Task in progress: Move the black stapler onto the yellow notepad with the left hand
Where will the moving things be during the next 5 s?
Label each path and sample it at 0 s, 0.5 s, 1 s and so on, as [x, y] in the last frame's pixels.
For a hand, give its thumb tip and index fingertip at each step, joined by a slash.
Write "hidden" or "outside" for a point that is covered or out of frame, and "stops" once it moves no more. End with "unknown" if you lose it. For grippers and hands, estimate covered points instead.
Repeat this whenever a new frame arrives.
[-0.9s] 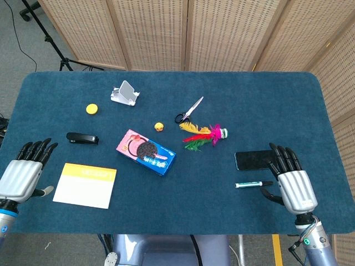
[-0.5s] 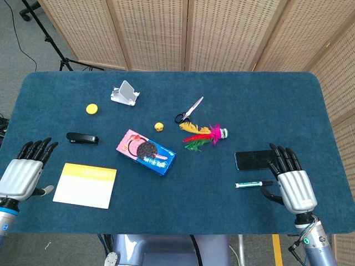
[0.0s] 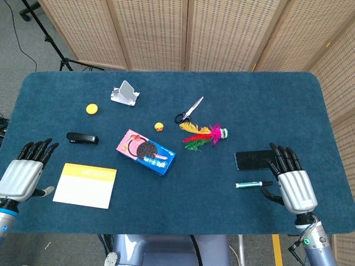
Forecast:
left robot hand: [54, 188]/[58, 144] [52, 177]/[60, 135] [55, 166]/[63, 128] [61, 155]/[70, 120] [68, 154]/[77, 122] [73, 154]/[82, 126] [77, 153]/[86, 129] [78, 146]/[87, 129] [80, 146]/[88, 134] [77, 144]/[83, 136] [78, 136]/[84, 128]
right robot hand: [261, 187]/[265, 159] [262, 187]/[267, 159] [263, 187]/[268, 159] [264, 186]/[269, 158] [265, 186]/[271, 158] [265, 186]/[271, 158] [265, 185]/[272, 158] [265, 185]/[272, 158] [265, 184]/[273, 157] stops

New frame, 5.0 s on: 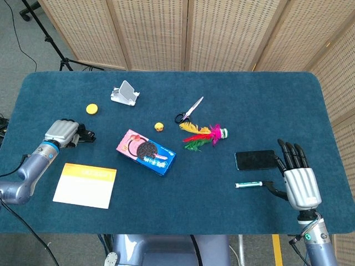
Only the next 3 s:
black stapler: [79, 135] [91, 147] [85, 166] [78, 181] [74, 183] stops
left robot hand: [78, 136]/[84, 128] [89, 148]/[97, 140] [84, 167]/[92, 159] [76, 182]/[85, 173] [73, 185]/[82, 174] [71, 186]/[79, 174] [71, 186]/[79, 174]
right robot hand: [266, 183]/[275, 156] [268, 183]/[275, 155] [274, 185]/[278, 156] [280, 189]/[286, 159] stops

